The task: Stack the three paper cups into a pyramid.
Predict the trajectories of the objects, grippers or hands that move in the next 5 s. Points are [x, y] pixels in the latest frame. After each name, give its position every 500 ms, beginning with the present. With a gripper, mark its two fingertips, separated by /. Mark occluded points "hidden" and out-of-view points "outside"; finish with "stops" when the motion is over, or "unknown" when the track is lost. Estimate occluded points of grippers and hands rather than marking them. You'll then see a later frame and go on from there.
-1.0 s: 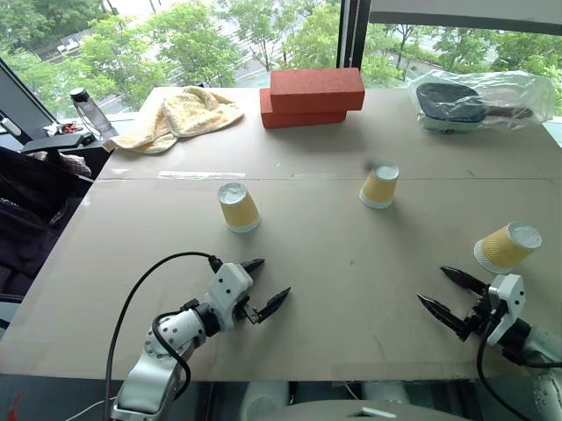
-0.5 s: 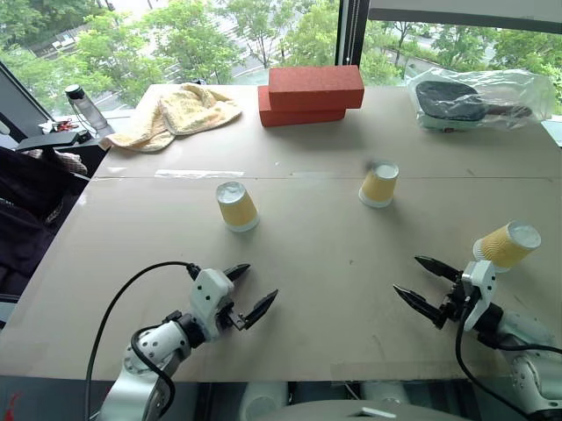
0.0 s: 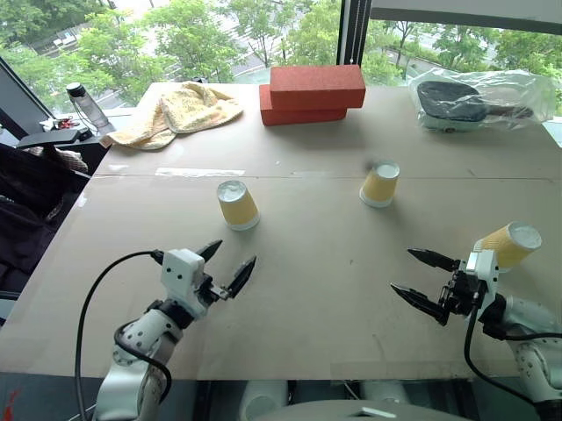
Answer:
yellow paper cup: [238, 206] [239, 206] [245, 203] [323, 254] [322, 259] stops
yellow paper cup: [378, 184] [378, 184] [378, 184] [378, 184] [378, 184] [373, 181] [372, 180] [387, 207] [370, 261] [361, 265] [364, 266]
left gripper: [222, 239]/[256, 255] [216, 196]/[250, 206] [227, 192]/[260, 193] [318, 233]/[340, 256] [320, 224]/[335, 268] [267, 169]/[293, 203] [273, 177]/[299, 210] [278, 204]/[292, 252] [279, 228]/[276, 284] [284, 230]/[279, 287] [285, 226]/[281, 281]
right gripper: [390, 284]/[407, 250] [378, 262]/[393, 219] [378, 264]/[393, 220] [400, 276]/[416, 235] [383, 220]/[413, 199] [359, 179]/[386, 163] [360, 170]/[385, 159] [377, 201]/[403, 183] [359, 260]/[385, 236] [344, 268]/[364, 234] [364, 268]/[386, 230]

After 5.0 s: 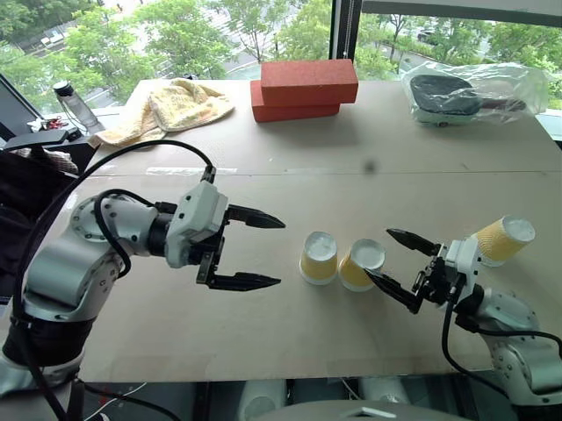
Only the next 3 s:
yellow paper cup: [504, 245] [504, 245] [504, 244] [489, 229] [378, 223] [358, 232] [355, 235]
left gripper: [285, 226]/[281, 281] [318, 182]/[321, 230] [321, 189]/[323, 235] [313, 191]/[319, 233] [285, 216]/[285, 265] [285, 221]/[286, 271] [281, 218]/[283, 268]
right gripper: [364, 268]/[386, 230] [489, 207]/[546, 196] [488, 224]/[532, 225] [476, 212]/[517, 209] [360, 223]/[392, 189] [337, 235]/[362, 196] [351, 231]/[372, 184]

